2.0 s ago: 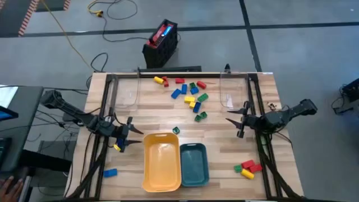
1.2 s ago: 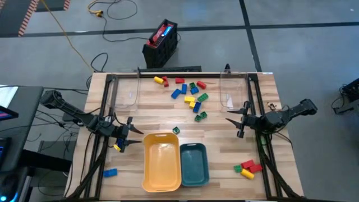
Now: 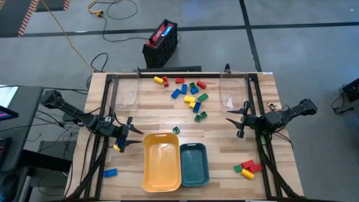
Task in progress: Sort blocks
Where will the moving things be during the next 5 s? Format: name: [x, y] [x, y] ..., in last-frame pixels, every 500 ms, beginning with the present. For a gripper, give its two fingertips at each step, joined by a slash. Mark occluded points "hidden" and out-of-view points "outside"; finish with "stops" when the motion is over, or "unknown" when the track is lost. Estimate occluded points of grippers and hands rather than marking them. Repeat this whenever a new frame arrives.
robot's left gripper: [143, 135]/[142, 142] [144, 132]/[143, 140] [144, 133]/[143, 139] [144, 130]/[144, 136] [143, 124]/[145, 130] [143, 124]/[144, 131] [143, 119]/[144, 127] stops
robot's right gripper: [225, 119]/[227, 112] [230, 114]/[230, 108] [230, 113]/[231, 108] [227, 118]/[227, 112] [219, 122]/[220, 116] [210, 128]/[211, 120] [204, 123]/[205, 114] [201, 119]/[201, 111] [204, 117]/[203, 110] [205, 119]/[203, 111] [205, 121]/[203, 113]

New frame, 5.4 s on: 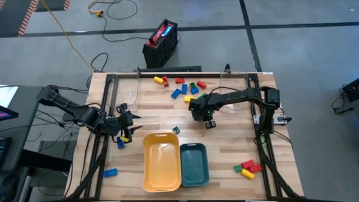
robot's right gripper: [205, 118]/[204, 115] [207, 108]/[207, 105] [231, 89]/[233, 86] [228, 95]/[230, 93] [226, 95]/[230, 88] [219, 110]/[221, 100] [225, 157]/[224, 146] [233, 173]/[233, 162] [236, 171]/[236, 161] stops

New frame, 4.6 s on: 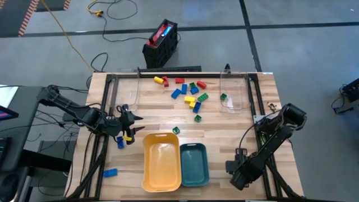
robot's left gripper: [144, 119]/[145, 127] [144, 119]/[145, 127] [144, 119]/[145, 127] [143, 116]/[145, 124] [142, 115]/[144, 122] [141, 114]/[143, 121] [147, 117]/[149, 125] [150, 118]/[152, 127] [151, 123]/[151, 131] stops
robot's right gripper: [237, 172]/[237, 162] [237, 168]/[236, 163] [233, 144]/[233, 140] [238, 95]/[240, 93] [232, 88]/[234, 86] [229, 93]/[231, 91] [228, 92]/[231, 89] [230, 85]/[235, 80] [229, 101]/[234, 94] [222, 141]/[225, 133] [232, 173]/[236, 165]

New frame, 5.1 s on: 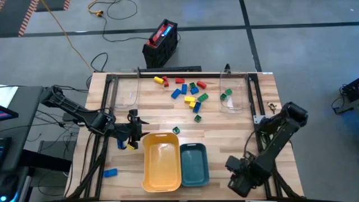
yellow block: hidden hidden hidden hidden hidden hidden [209, 140] [186, 144] [165, 148] hidden [164, 158]
robot's left gripper: [150, 124]/[150, 132] [150, 124]/[150, 132] [150, 124]/[150, 132] [150, 124]/[150, 132] [150, 124]/[150, 132] [148, 124]/[148, 132] [146, 125]/[146, 133] [140, 122]/[140, 131] [137, 121]/[137, 130] stops
robot's right gripper: [234, 176]/[239, 168] [244, 182]/[249, 175] [244, 178]/[248, 170] [243, 176]/[247, 169] [242, 174]/[244, 172] [228, 163]/[230, 160] [211, 144]/[212, 141] [184, 143]/[184, 139] [159, 154]/[159, 151] [159, 158]/[158, 155] [162, 159]/[161, 152]

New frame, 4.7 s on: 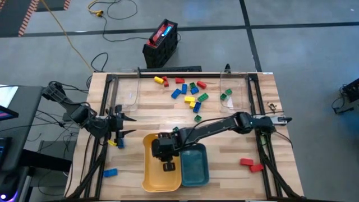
red block: [247, 162] [247, 162] [247, 162] [247, 162] hidden hidden hidden hidden hidden hidden [220, 143]
robot's left gripper: [137, 121]/[137, 130] [137, 121]/[137, 130] [137, 126]/[136, 135] [123, 135]/[123, 143] [121, 135]/[122, 142] [126, 135]/[127, 142] [131, 133]/[131, 141] stops
robot's right gripper: [159, 158]/[159, 154] [162, 159]/[161, 151] [175, 146]/[175, 138] [214, 127]/[218, 120] [227, 149]/[229, 142] [240, 162]/[243, 153] [241, 160]/[244, 151] [243, 162]/[245, 153] [244, 165]/[245, 156] [242, 166]/[243, 158] [232, 155]/[233, 151]

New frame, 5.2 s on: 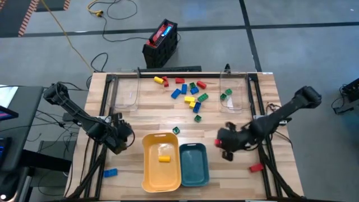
red block: [220, 143] [209, 149] [197, 156] [191, 161] stops
robot's left gripper: [129, 126]/[130, 133] [129, 120]/[130, 128] [128, 125]/[129, 133] [121, 134]/[122, 142] [117, 140]/[115, 148] [120, 140]/[113, 145] [124, 139]/[116, 143] [128, 141]/[121, 146] [127, 143]/[123, 151] [125, 142]/[124, 153] [127, 140]/[128, 151]
robot's right gripper: [216, 146]/[217, 142] [194, 152]/[194, 148] [191, 160]/[191, 155] [190, 160]/[190, 153] [198, 141]/[198, 131] [202, 138]/[203, 129] [202, 142]/[202, 133] [203, 145]/[203, 135] [203, 145]/[203, 136] [204, 150]/[204, 140] [203, 154]/[203, 144]

